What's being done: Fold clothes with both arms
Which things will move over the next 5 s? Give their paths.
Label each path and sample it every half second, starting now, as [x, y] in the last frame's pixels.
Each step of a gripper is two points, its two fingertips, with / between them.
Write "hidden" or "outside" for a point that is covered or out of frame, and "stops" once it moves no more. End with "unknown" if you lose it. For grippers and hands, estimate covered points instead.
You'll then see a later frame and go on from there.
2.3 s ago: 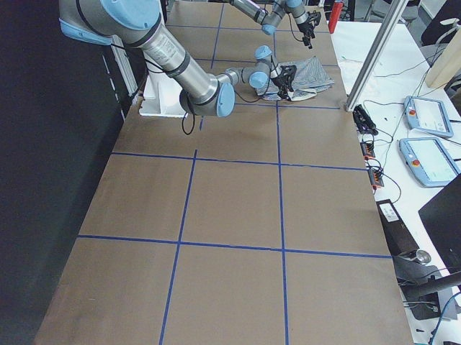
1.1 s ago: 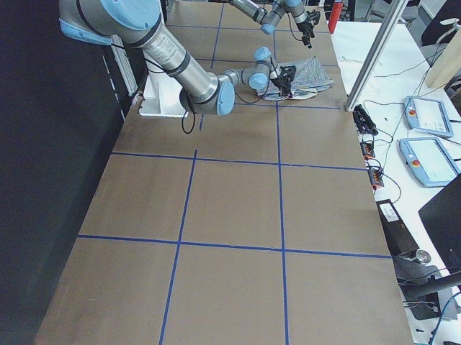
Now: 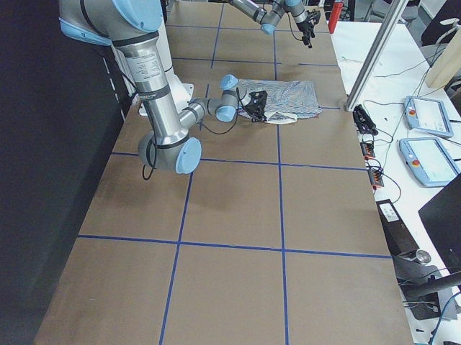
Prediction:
robot's right gripper: [266, 120]/[266, 121] [260, 124]/[260, 126] [259, 116]/[259, 125] [254, 102]/[255, 113] [245, 96]/[250, 104] [235, 99]/[241, 104] [233, 105]/[238, 108] stops

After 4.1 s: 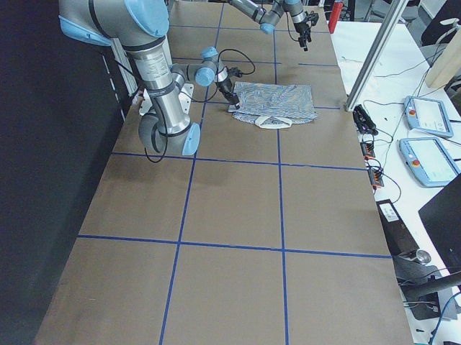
robot's right gripper: [233, 106]/[238, 109] [233, 106]/[238, 109] [232, 105]/[237, 108] [230, 105]/[235, 108] [231, 108]/[231, 108] [230, 113]/[230, 113] [228, 112]/[231, 115] [232, 106]/[238, 111] [233, 109]/[240, 114] [234, 113]/[240, 118] [239, 120]/[245, 125]

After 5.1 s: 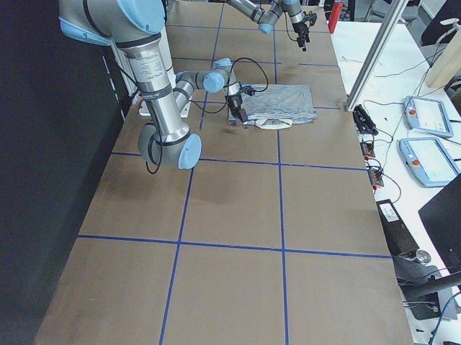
robot's right gripper: [239, 124]/[246, 128] [241, 119]/[247, 124] [247, 108]/[252, 115] [246, 113]/[252, 119] [248, 118]/[253, 123] [252, 126]/[258, 131] [253, 122]/[260, 127] [260, 109]/[265, 115] [262, 110]/[267, 116] [261, 115]/[266, 121] [261, 118]/[266, 123]

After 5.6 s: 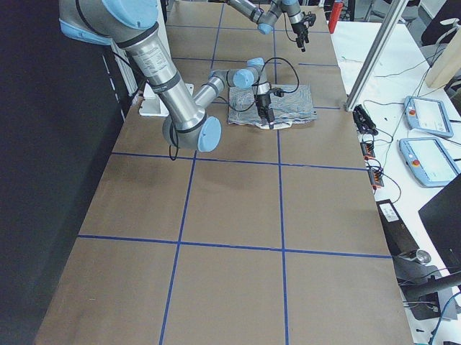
robot's left gripper: [307, 45]/[303, 54] [307, 46]/[303, 54] [304, 47]/[300, 53] [283, 47]/[281, 49] [253, 58]/[254, 58] [241, 77]/[243, 77] [236, 82]/[238, 83] [234, 84]/[236, 85] [233, 85]/[235, 87] stops
robot's right gripper: [265, 126]/[272, 130] [270, 125]/[277, 129] [272, 105]/[278, 113] [263, 93]/[263, 106] [258, 88]/[254, 105] stops

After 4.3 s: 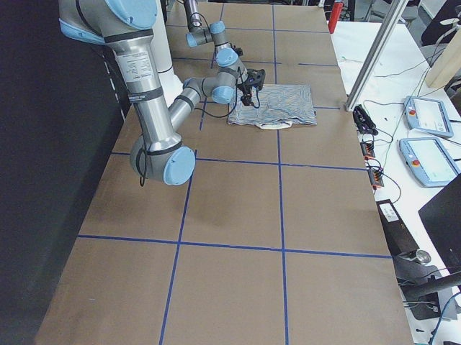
robot's right gripper: [257, 88]/[253, 105] [257, 88]/[253, 105] [257, 88]/[253, 105] [257, 89]/[253, 105] [256, 89]/[252, 105] [255, 89]/[251, 105] [246, 96]/[240, 109] [234, 104]/[228, 113] [239, 105]/[232, 113] [239, 108]/[233, 115] [237, 110]/[230, 118]

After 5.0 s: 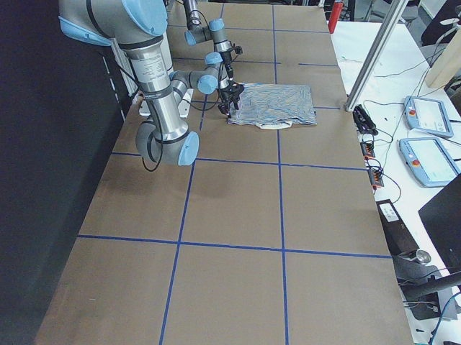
striped shirt with white collar: [272, 106] [272, 106] [273, 106] [272, 105] [262, 101] [257, 99] [260, 100] [262, 101] stops
robot's left gripper: [232, 86]/[232, 86] [232, 86]/[232, 86] [232, 86]/[232, 86] [232, 86]/[232, 86] [226, 72]/[226, 72] [220, 59]/[220, 59] [236, 59]/[236, 59] [256, 62]/[256, 62] [268, 72]/[268, 72] [271, 78]/[271, 78] [271, 77]/[271, 78]
robot's right gripper: [237, 110]/[230, 118] [237, 113]/[231, 120] [237, 114]/[232, 119] [235, 115]/[234, 115] [232, 100]/[232, 100] [225, 89]/[224, 89] [243, 87]/[243, 88] [266, 93]/[266, 94] [273, 102]/[272, 103] [273, 108]/[273, 108] [275, 106]/[274, 108]

